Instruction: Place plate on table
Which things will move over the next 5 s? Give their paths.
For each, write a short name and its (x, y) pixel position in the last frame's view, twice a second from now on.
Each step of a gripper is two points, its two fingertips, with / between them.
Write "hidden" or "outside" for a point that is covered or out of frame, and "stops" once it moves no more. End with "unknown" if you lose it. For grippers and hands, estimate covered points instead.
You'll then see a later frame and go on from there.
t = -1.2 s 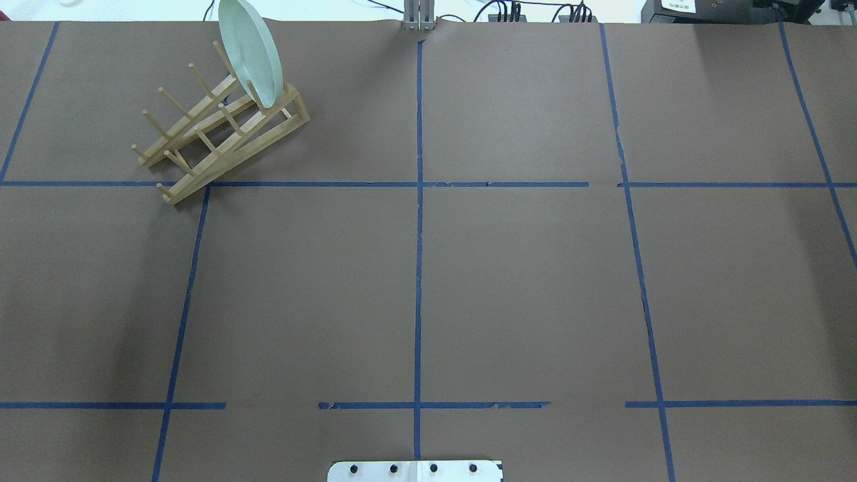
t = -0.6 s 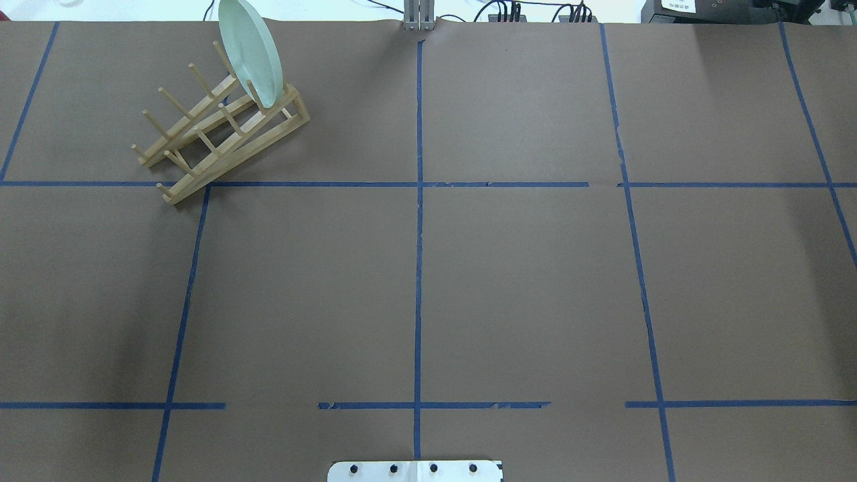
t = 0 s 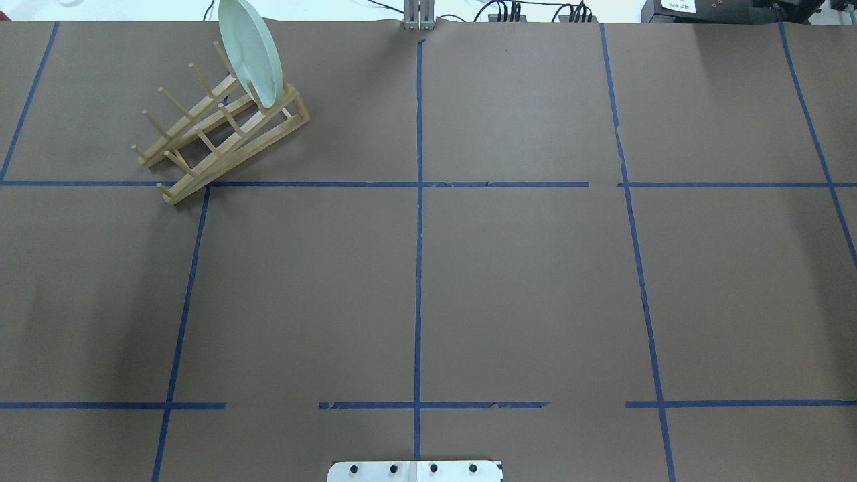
pale green plate: (250, 51) (250, 51) (250, 51) (250, 51) (250, 51) (249, 46) (251, 54) (271, 124) (291, 193) (297, 249) (299, 281)
robot's left gripper: outside (47, 102)/(87, 73) (175, 35)/outside (225, 33)/outside (241, 32)/outside (258, 7)/(259, 6) outside outside (324, 127)/(325, 125) (335, 227)/(336, 226) (340, 260)/(347, 257)

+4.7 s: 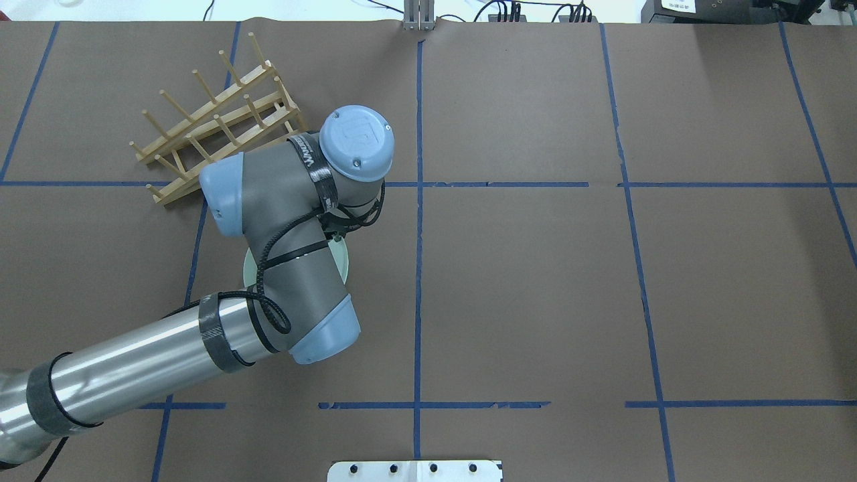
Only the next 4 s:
pale green plate: (296, 272) (301, 288) stops
robot's left gripper: (339, 248)/(340, 247) (334, 259)/(360, 250) (258, 160)/(315, 147) (58, 84)/(119, 85) outside outside outside outside outside

